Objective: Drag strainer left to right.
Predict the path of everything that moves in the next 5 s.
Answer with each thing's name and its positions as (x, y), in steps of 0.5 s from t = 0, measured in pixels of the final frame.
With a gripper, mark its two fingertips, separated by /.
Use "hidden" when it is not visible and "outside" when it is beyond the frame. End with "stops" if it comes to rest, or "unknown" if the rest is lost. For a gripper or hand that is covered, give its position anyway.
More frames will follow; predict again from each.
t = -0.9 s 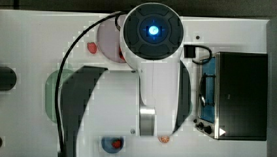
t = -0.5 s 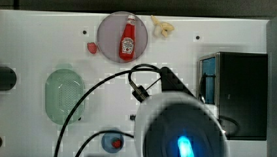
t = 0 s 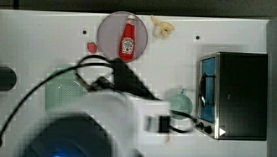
green oval strainer: (65, 97) (65, 97) (65, 97) (65, 97) (65, 97) (67, 96) (70, 95) (76, 94) (88, 94) (113, 92) (127, 93)
gripper: (132, 117)/(109, 90) (63, 109)/(49, 87) (40, 117)/(33, 95) (57, 107)/(55, 88) (77, 110)/(79, 93) (74, 104)/(74, 86) (81, 104)/(83, 87) (90, 104)/(93, 87) (104, 104)/(106, 86) (127, 101)/(130, 84) (142, 102)/(144, 85)

